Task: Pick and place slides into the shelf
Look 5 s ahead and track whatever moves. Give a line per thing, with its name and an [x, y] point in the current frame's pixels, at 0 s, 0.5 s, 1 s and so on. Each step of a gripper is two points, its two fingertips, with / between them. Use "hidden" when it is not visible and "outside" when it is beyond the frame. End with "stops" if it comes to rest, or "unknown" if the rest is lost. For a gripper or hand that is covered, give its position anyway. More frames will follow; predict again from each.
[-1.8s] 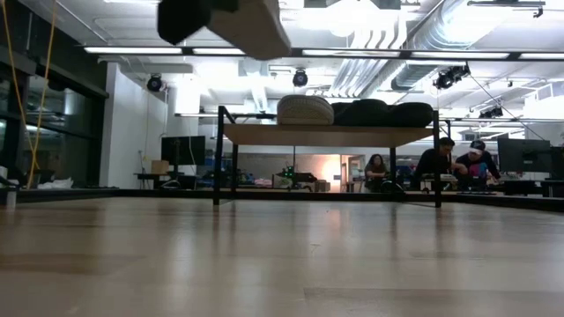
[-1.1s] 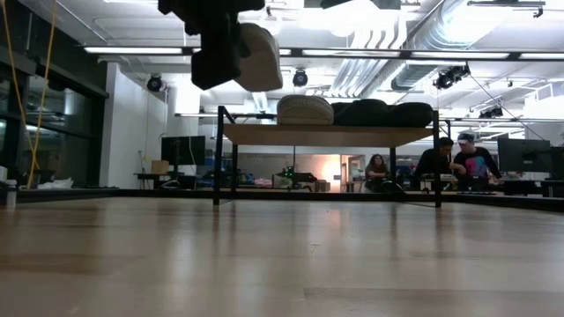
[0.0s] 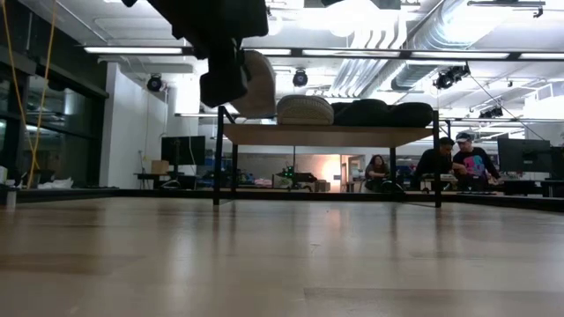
white slide sandal: [251, 85] [251, 96] [252, 99] [253, 101] [254, 104] [253, 108] stops
robot's left gripper: [246, 73]/[246, 74] [248, 91]/[248, 93] [258, 90]/[258, 92] [251, 93]/[251, 94] [253, 105]/[253, 106] [254, 108]/[255, 110] [255, 110]/[256, 116] [255, 109]/[256, 119] [255, 109]/[257, 122] [256, 96]/[258, 116] [263, 64]/[267, 86]

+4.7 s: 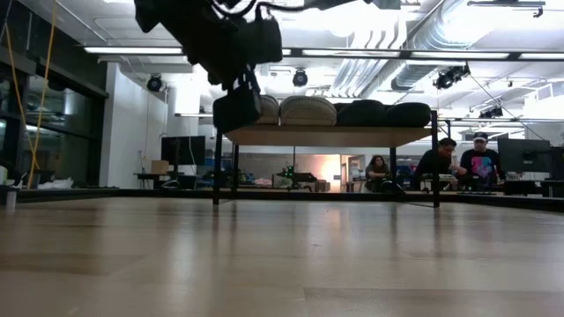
robot's left gripper: [258, 86]/[261, 107] [259, 44]/[265, 66] [239, 45]/[243, 60] [233, 47]/[236, 56] [233, 63]/[237, 70] [235, 56]/[237, 62] [243, 51]/[243, 50] [232, 27]/[231, 27] [196, 2]/[196, 2] [179, 16]/[179, 16] [166, 19]/[166, 19]
robot's right gripper: outside/[317, 8] outside outside outside outside outside outside outside outside outside outside

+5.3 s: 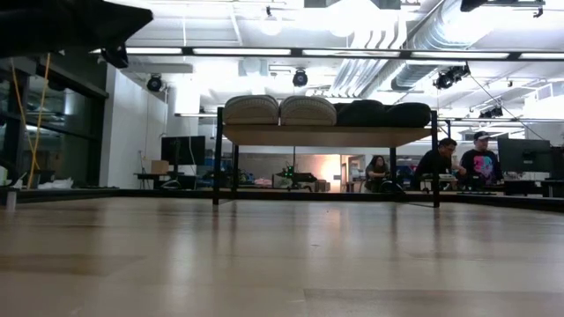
robot's left gripper: [150, 15]/[150, 15] [137, 14]/[137, 14] [134, 9]/[134, 9] [135, 12]/[135, 12] [135, 12]/[135, 12] [136, 12]/[135, 12] [135, 12]/[135, 12] [136, 15]/[136, 15] [132, 5]/[132, 5] [139, 21]/[139, 21] [147, 56]/[147, 56]
robot's right gripper: outside outside outside outside outside outside outside outside outside outside [449, 15]/[449, 15]

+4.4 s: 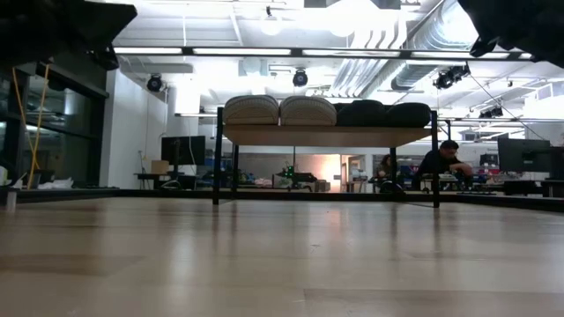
robot's left gripper: [136, 12]/[136, 12] [145, 45]/[145, 45] [148, 71]/[148, 71] [150, 79]/[150, 79] [147, 78]/[147, 78] stops
robot's right gripper: outside [451, 11]/[451, 11] [438, 57]/[438, 57] [433, 88]/[433, 88] stops

